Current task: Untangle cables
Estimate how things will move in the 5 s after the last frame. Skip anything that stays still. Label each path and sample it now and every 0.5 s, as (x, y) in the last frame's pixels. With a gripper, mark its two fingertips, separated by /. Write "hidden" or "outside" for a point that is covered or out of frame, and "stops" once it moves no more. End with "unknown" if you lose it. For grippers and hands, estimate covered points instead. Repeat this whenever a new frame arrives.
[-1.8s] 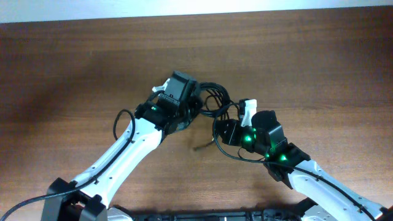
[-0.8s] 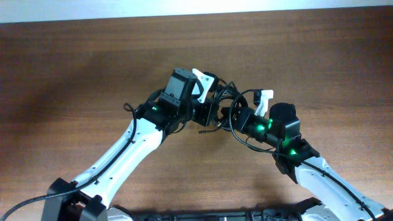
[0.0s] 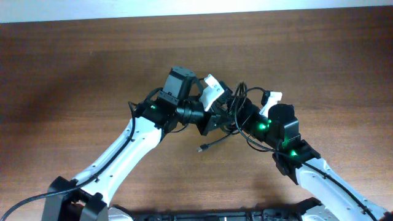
black cable bundle: (232, 113) (205, 104) (203, 104) (205, 106) (206, 105) (204, 108) (213, 111) (219, 110) (224, 106) (203, 104) (209, 99)
robot's left gripper: (233, 119)/(234, 120) (198, 101)/(199, 102) (188, 96)/(188, 95) (199, 98)/(199, 98) (199, 98)/(199, 98) (202, 110)/(203, 110) (213, 115)/(213, 115) (224, 123)/(224, 123) (231, 104)/(231, 104) (192, 91)/(192, 91) (191, 93)/(191, 93)
robot's right gripper: (230, 104)/(234, 109) (224, 102)/(236, 115) (202, 124)/(214, 131) (198, 134)/(203, 136) (201, 134)/(201, 134) (220, 120)/(220, 120) (222, 120)/(222, 120) (229, 111)/(229, 111) (222, 104)/(234, 112) (228, 107)/(238, 116) (212, 118)/(222, 122)

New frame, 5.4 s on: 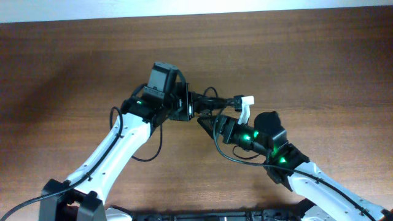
black cable bundle: (214, 103) (215, 103) (216, 103) (221, 98) (226, 95) (225, 96) (210, 93) (185, 83) (172, 66) (181, 58) (184, 75)
robot's left gripper: (199, 99)/(199, 98) (205, 101)/(205, 101) (208, 102)/(208, 101) (208, 91)/(208, 90) (215, 93)/(215, 92) (219, 95)/(219, 94) (199, 86)/(199, 85) (163, 76)/(163, 75) (148, 53)/(148, 52) (156, 45)/(157, 45) (163, 64)/(163, 64)
robot's right gripper: (199, 118)/(210, 120) (201, 110)/(212, 114) (204, 111)/(204, 111) (198, 112)/(206, 116) (202, 102)/(211, 106) (206, 100)/(206, 100) (198, 117)/(198, 117) (201, 140)/(201, 140) (214, 134)/(214, 134) (230, 137)/(231, 137) (224, 120)/(232, 125)

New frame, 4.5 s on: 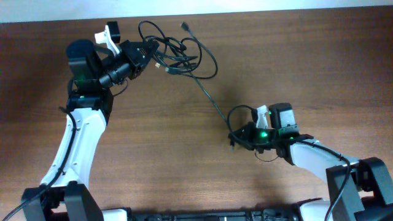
black cable bundle: (181, 58) (184, 75) (194, 92) (206, 107) (208, 112) (203, 119) (200, 123) (193, 122) (176, 112) (188, 122) (198, 131)
robot's left gripper: (156, 45)/(157, 45) (163, 64)/(163, 64) (190, 92)/(190, 92) (197, 102)/(198, 102) (189, 106)/(197, 111) (185, 101)/(208, 108) (176, 103)/(197, 109) (180, 116)/(181, 117) (155, 105)/(156, 105) (175, 111)/(176, 111) (191, 118)/(192, 118)
robot's right gripper: (230, 137)/(231, 137) (224, 120)/(232, 125) (223, 110)/(228, 115) (224, 104)/(230, 114) (217, 113)/(217, 113) (215, 119)/(215, 120) (211, 122)/(211, 122) (208, 125)/(208, 125) (215, 121)/(220, 126) (206, 117)/(212, 117) (207, 117)/(207, 117)

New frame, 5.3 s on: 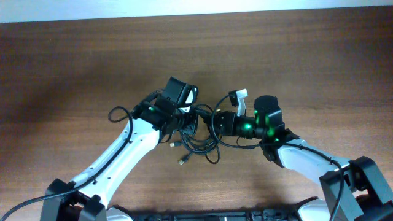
black cable bundle: (199, 134) (196, 129) (194, 123) (195, 113) (207, 114) (214, 117) (195, 103) (192, 111) (190, 119) (187, 127) (189, 128)
robot's left gripper: (188, 118)/(189, 118) (180, 112)/(183, 111) (178, 109)/(178, 108) (174, 98)/(175, 98) (194, 100)/(195, 99) (203, 101)/(203, 101) (183, 94)/(186, 91) (172, 108)/(186, 101) (169, 108)/(191, 106) (149, 88)/(163, 87) (162, 106)/(170, 109)
robot's right gripper: (206, 121)/(206, 121) (202, 126)/(202, 126) (215, 113)/(215, 113) (223, 117)/(227, 120) (215, 114)/(226, 119) (230, 104)/(244, 115) (220, 111)/(230, 111) (238, 110)/(245, 116) (238, 112)/(244, 120) (238, 112)/(244, 120) (238, 114)/(245, 123)

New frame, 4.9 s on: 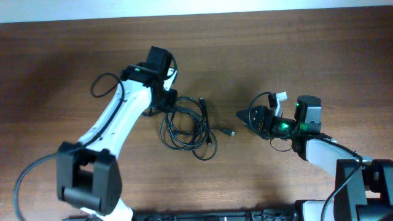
black cable bundle: (187, 127) (193, 130) (193, 130) (193, 130) (193, 130) (193, 130) (194, 129) (195, 128) (197, 119) (200, 84) (191, 98)
robot's left gripper: (160, 103)/(168, 106) (166, 111)/(174, 114) (172, 110)/(179, 112) (177, 113)/(186, 117) (174, 111)/(187, 116) (164, 107)/(173, 111) (171, 115)/(179, 119) (178, 118)/(178, 118) (179, 100)/(179, 100) (178, 65)/(178, 65) (168, 78)/(168, 78)

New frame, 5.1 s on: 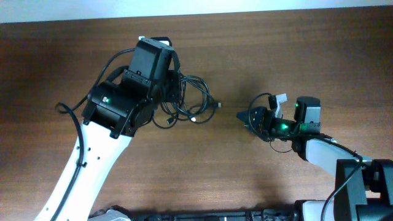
black cable bundle: (189, 101) (199, 107) (220, 116) (214, 119) (216, 124) (216, 126) (213, 123) (211, 121) (210, 115) (206, 110) (200, 112)
robot's left gripper: (168, 78)/(168, 78) (181, 81)/(181, 81) (209, 87)/(209, 87) (203, 69)/(203, 69) (168, 65)/(185, 70) (190, 96)/(205, 102) (200, 107)/(200, 107) (191, 94)/(191, 94) (197, 93)/(197, 93) (153, 70)/(153, 70) (121, 66)/(121, 66)
robot's right gripper: (238, 115)/(246, 125) (243, 94)/(244, 88) (226, 97)/(226, 96) (225, 103)/(225, 103) (226, 108)/(226, 108) (225, 111)/(225, 111) (225, 112)/(225, 112) (224, 115)/(225, 114) (221, 115)/(221, 115) (233, 116)/(233, 116) (268, 117)/(269, 117)

